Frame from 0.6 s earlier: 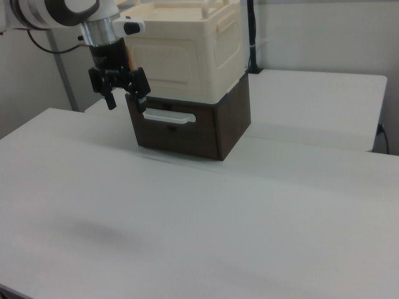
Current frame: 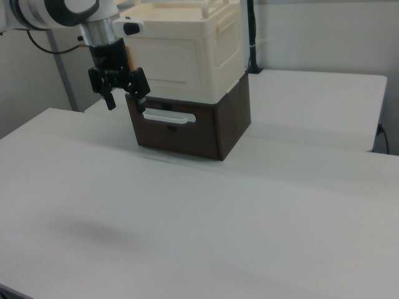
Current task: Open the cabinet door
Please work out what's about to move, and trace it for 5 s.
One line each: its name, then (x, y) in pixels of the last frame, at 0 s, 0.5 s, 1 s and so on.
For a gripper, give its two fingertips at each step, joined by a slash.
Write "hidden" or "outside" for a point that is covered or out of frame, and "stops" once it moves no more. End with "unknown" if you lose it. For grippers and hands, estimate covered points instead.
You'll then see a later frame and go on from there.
gripper: (141, 112)/(114, 109) (146, 104)/(118, 102) (139, 85)/(112, 83) (142, 58)/(118, 54) (138, 55)/(115, 53) (137, 52)/(116, 53) (135, 55)/(121, 55) (132, 56)/(119, 57) (132, 60)/(123, 61) (130, 60)/(126, 60) (129, 62)/(126, 62)

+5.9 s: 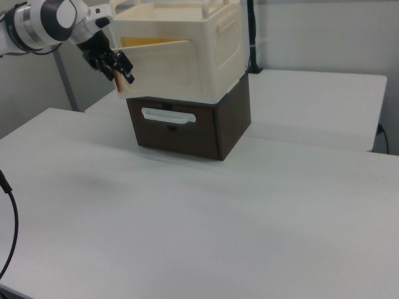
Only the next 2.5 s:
cream cabinet door with orange handle: (155, 70) (157, 71) (159, 73) (161, 75) (163, 78) (178, 84)
gripper: (132, 82)/(114, 79) (135, 61)/(113, 59) (133, 49)/(111, 47) (118, 45)/(94, 41) (135, 66)/(112, 63) (138, 83)/(115, 80)

